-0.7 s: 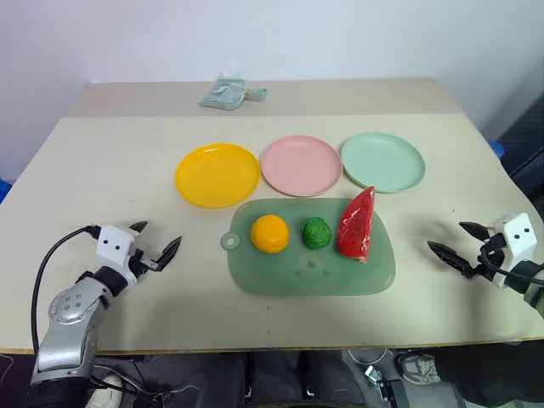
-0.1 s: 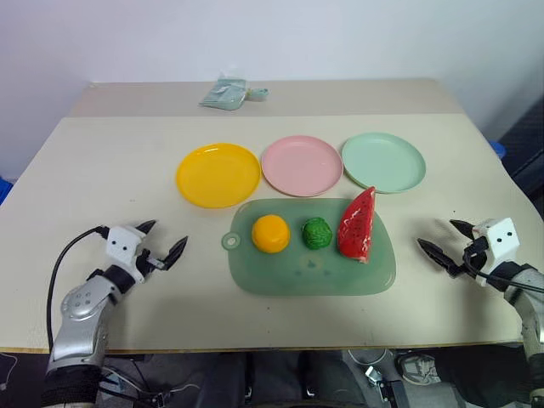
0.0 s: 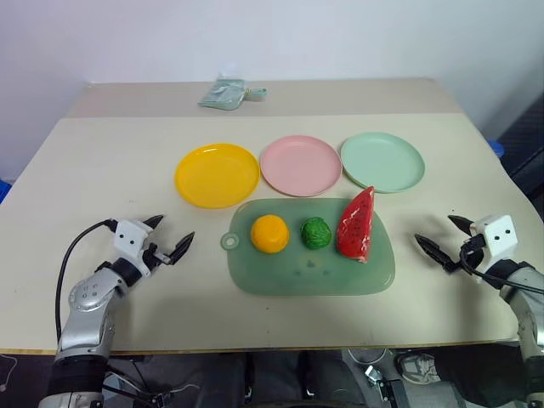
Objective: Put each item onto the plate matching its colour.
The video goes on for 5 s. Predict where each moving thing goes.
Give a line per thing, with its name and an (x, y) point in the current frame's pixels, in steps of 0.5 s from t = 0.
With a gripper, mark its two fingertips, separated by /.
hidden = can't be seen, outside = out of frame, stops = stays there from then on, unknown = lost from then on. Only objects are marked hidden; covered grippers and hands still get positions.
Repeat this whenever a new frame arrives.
orange fruit: (270, 234) (270, 234) (270, 234) (270, 231) (258, 211) (221, 177) (201, 169) stops
round green vegetable: (316, 233) (316, 233) (316, 233) (316, 233) (316, 233) (316, 233) (317, 233) (335, 217) (363, 189) (391, 162) (388, 173)
left gripper: (164, 215)/(195, 231) (208, 210)/(231, 235) (251, 205)/(268, 240) (265, 207)/(280, 243) (248, 197)/(266, 227) (209, 169)/(234, 187) (204, 161)/(231, 182) (223, 170)/(249, 198) (241, 188)/(263, 220) (258, 206)/(276, 242) (249, 212)/(267, 247)
right gripper: (447, 216)/(414, 234) (389, 209)/(360, 236) (331, 202)/(306, 237) (322, 206)/(301, 245) (340, 202)/(320, 244) (341, 192)/(320, 235) (332, 194)/(309, 232) (340, 188)/(321, 219) (363, 170)/(351, 194) (386, 151)/(381, 168) (377, 184)/(363, 202)

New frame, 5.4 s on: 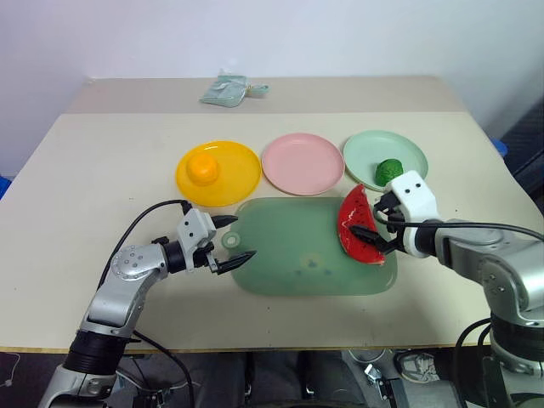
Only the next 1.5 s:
red watermelon slice: (358, 229) (341, 201) (313, 162) (308, 155)
left gripper: (238, 218)/(257, 252) (233, 215)/(253, 246) (226, 211)/(248, 241) (185, 206)/(213, 230)
right gripper: (371, 207)/(348, 227) (348, 184)/(333, 202) (322, 146)/(310, 163) (363, 177)/(343, 194)

